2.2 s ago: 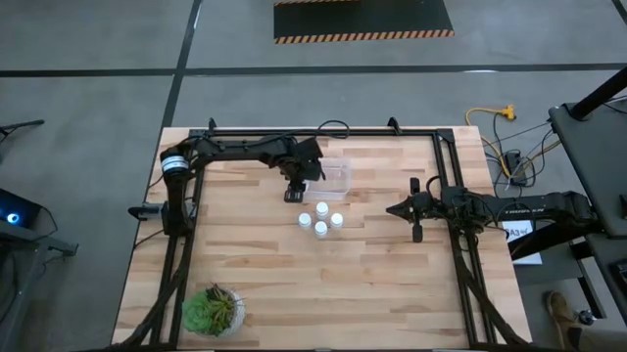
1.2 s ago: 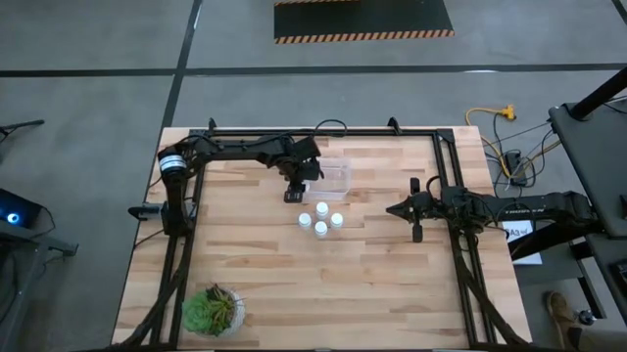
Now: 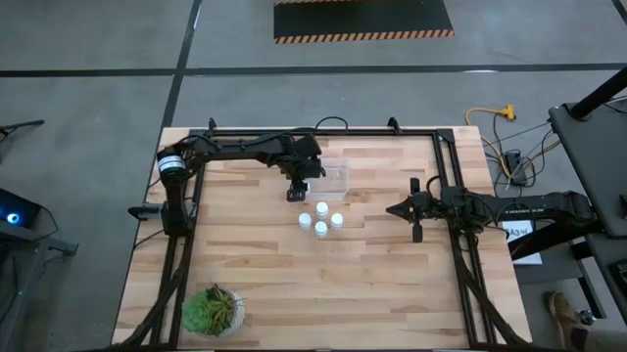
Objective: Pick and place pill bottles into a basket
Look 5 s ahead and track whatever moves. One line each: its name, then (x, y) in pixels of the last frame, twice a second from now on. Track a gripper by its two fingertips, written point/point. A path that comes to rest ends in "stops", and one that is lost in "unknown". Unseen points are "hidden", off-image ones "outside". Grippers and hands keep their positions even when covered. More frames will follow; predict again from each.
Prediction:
robot's left gripper: (309, 177)/(308, 188) (310, 170)/(309, 182) (313, 187)/(310, 200) (312, 205)/(309, 217) (313, 211)/(309, 223) (320, 218)/(315, 230) (325, 222)/(320, 234) (325, 222)/(320, 234) (327, 220)/(322, 233) (328, 220)/(320, 235) (328, 224)/(320, 238)

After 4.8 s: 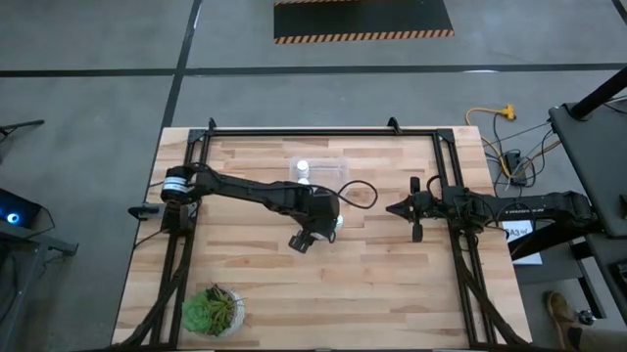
robot's left gripper: (327, 223)/(319, 237) (328, 221)/(320, 235) (328, 220)/(320, 234) (329, 220)/(320, 235) (329, 221)/(320, 235) (329, 221)/(321, 236) (328, 222)/(319, 236) (327, 225)/(323, 233) (330, 225)/(325, 234) (336, 177)/(332, 187) (328, 155)/(326, 164)

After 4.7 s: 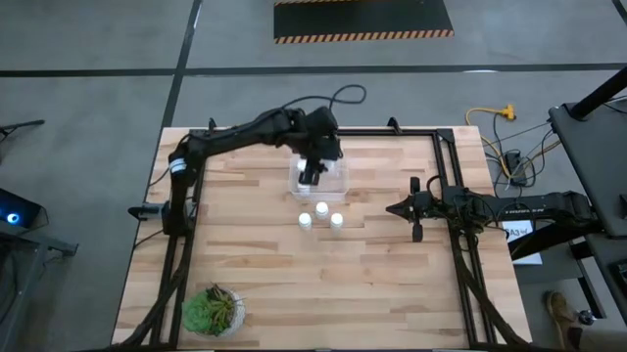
robot's left gripper: (330, 158)/(328, 167) (328, 161)/(326, 169) (326, 161)/(324, 169) (323, 161)/(321, 169) (321, 161)/(320, 170) (321, 159)/(319, 171) (322, 150)/(320, 164) (323, 178)/(319, 193) (311, 201)/(308, 215) (312, 208)/(308, 222) (309, 211)/(305, 225)

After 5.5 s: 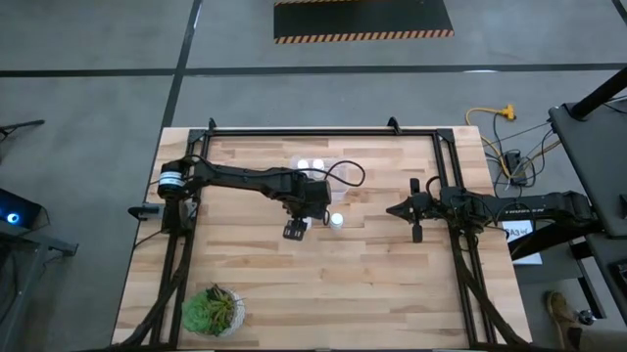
white pill bottle: (305, 221) (305, 221) (305, 221) (305, 219) (309, 203) (316, 179) (316, 176) (316, 183) (318, 184) stops
robot's left gripper: (309, 211)/(306, 225) (310, 212)/(307, 226) (310, 212)/(306, 225) (307, 214)/(305, 223) (313, 206)/(311, 215) (317, 169)/(315, 178) (319, 165)/(317, 174) (318, 173)/(316, 181) (321, 175)/(319, 183) stops

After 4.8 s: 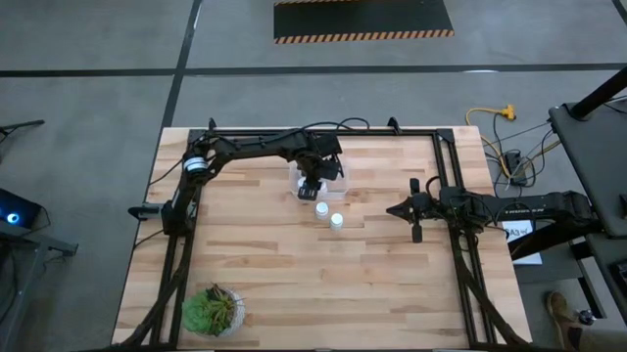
robot's left gripper: (322, 178)/(320, 186) (322, 180)/(319, 188) (322, 182)/(319, 191) (322, 180)/(318, 194) (326, 171)/(321, 187) (314, 176)/(311, 190) (278, 192)/(278, 198) (265, 196)/(265, 196) (261, 194)/(261, 194) (260, 205)/(260, 205) (260, 207)/(260, 207)

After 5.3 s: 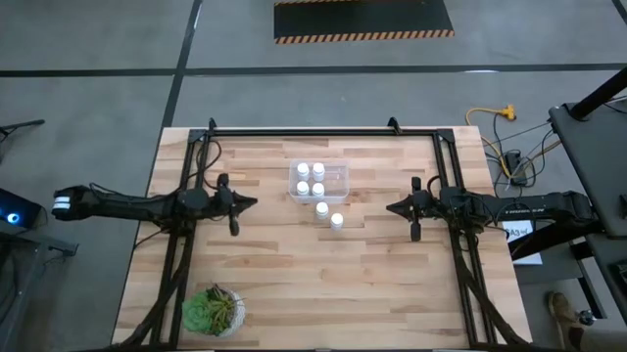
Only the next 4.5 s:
robot's right gripper: (386, 208)/(386, 208) (386, 208)/(386, 208) (386, 206)/(386, 206) (386, 199)/(386, 199) (385, 201)/(385, 200) (382, 197)/(384, 188) (358, 203)/(360, 189) (337, 210)/(340, 193) (326, 220)/(327, 202) (325, 221)/(326, 203)

